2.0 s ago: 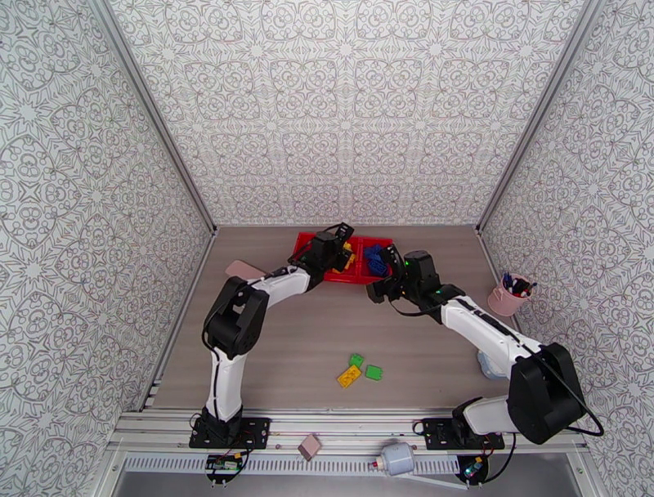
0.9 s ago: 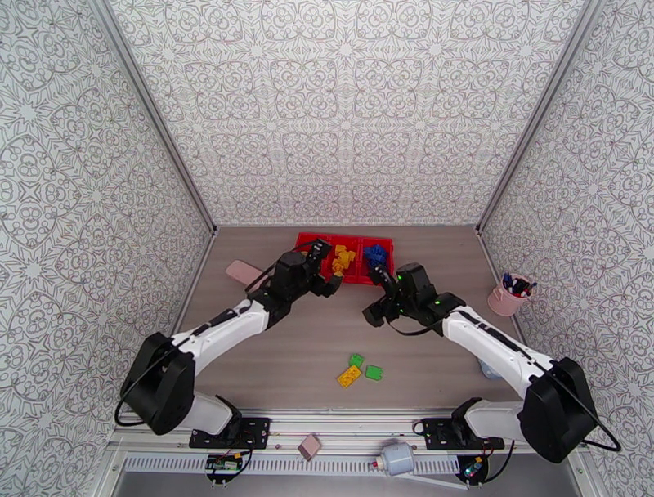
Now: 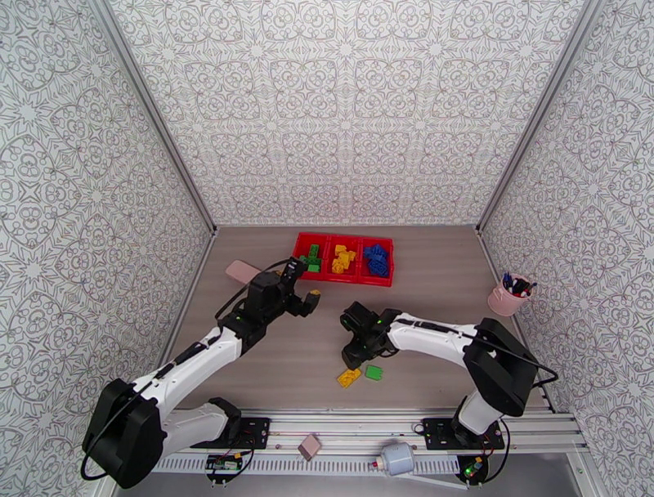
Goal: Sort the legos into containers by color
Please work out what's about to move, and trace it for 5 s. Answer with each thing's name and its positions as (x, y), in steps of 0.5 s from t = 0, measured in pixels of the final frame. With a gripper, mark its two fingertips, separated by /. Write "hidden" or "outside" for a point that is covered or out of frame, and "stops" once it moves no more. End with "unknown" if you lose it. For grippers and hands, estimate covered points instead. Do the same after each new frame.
small green lego brick: hidden (370, 357) hidden hidden hidden hidden (315, 256) stops
left gripper: (278, 274)/(316, 292) (280, 275)/(317, 295) (281, 276)/(317, 296) (282, 276)/(318, 297) (278, 279)/(315, 299) (270, 284)/(307, 302) (266, 292)/(304, 310) (270, 294)/(307, 314) (298, 318)/(330, 341) (331, 344)/(349, 371) (347, 354)/(355, 381)
right gripper: (350, 363)/(364, 353) (365, 358)/(376, 351) (366, 358)/(377, 351) (368, 359)/(377, 351) (361, 340)/(370, 333) (336, 282)/(346, 277) (312, 254)/(322, 250) (306, 252)/(323, 249) (330, 257)/(353, 251) (347, 267)/(373, 261) (354, 270)/(381, 264)

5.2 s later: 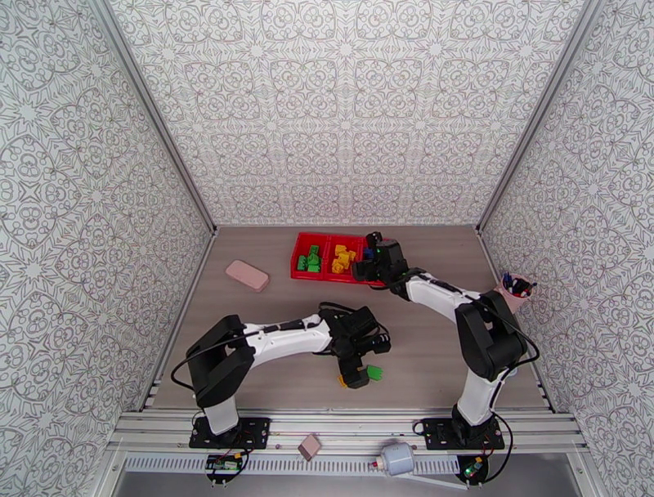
long yellow lego brick: (349, 376) (346, 374) (342, 372) (338, 370) (335, 367) (336, 337) (343, 282) (345, 264) stops
left gripper: (353, 357)/(357, 382) (347, 360)/(353, 378) (342, 363)/(349, 373) (336, 363)/(344, 374) (332, 362)/(340, 372) (332, 332)/(341, 343) (336, 280)/(346, 289) (339, 260)/(349, 267) (335, 254)/(350, 260) (319, 249)/(345, 254) (297, 247)/(329, 249)
right gripper: (356, 270)/(383, 264) (359, 268)/(387, 263) (363, 267)/(390, 262) (366, 267)/(393, 262) (369, 268)/(397, 263) (373, 273)/(402, 267) (378, 281)/(408, 273) (378, 285)/(408, 274) (377, 293)/(406, 278) (371, 325)/(393, 302) (369, 371)/(378, 349)

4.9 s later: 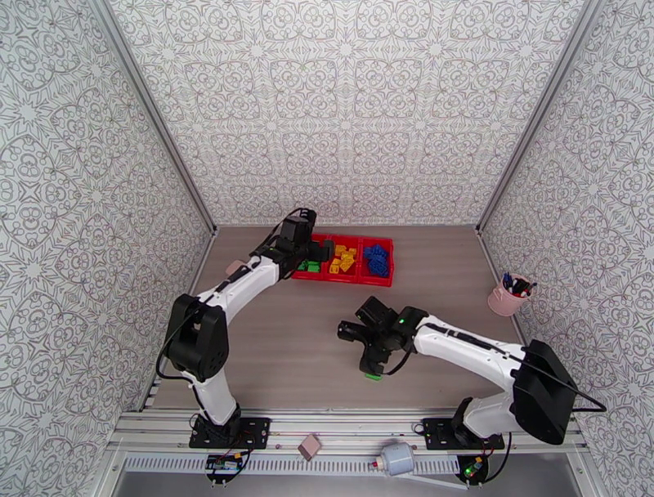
wide green lego brick: (374, 372) hidden hidden hidden (363, 303) (335, 258) (326, 249) (321, 250) stops
left gripper: (297, 246)/(329, 248) (296, 247)/(328, 251) (294, 248)/(327, 253) (290, 266)/(324, 277) (289, 296)/(323, 319) (284, 296)/(320, 317) (275, 293)/(312, 311) (265, 289)/(303, 305) (254, 285)/(294, 298) (242, 290)/(282, 297) (229, 296)/(269, 296)
right gripper: (369, 370)/(378, 347) (370, 374)/(377, 356) (372, 378)/(375, 366) (371, 354)/(375, 343) (360, 308)/(369, 298) (332, 263)/(341, 254) (323, 252)/(336, 244) (319, 250)/(337, 241) (315, 247)/(338, 239) (363, 263)/(395, 258) (411, 279)/(452, 277)

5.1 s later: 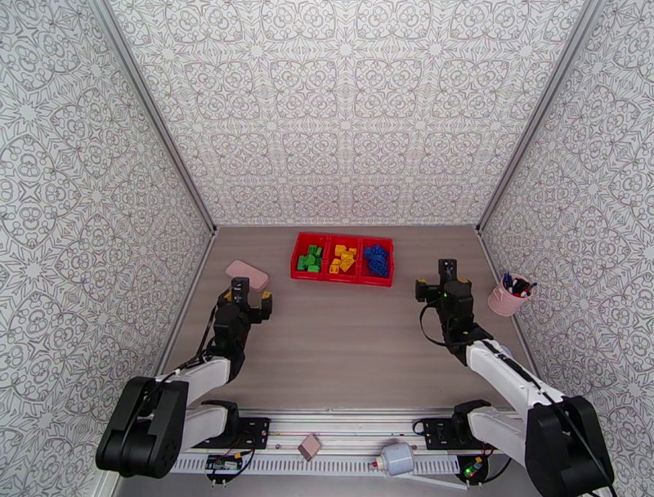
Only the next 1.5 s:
left gripper: (227, 297)/(267, 296) (224, 293)/(264, 292) (221, 290)/(260, 288) (219, 287)/(259, 285)

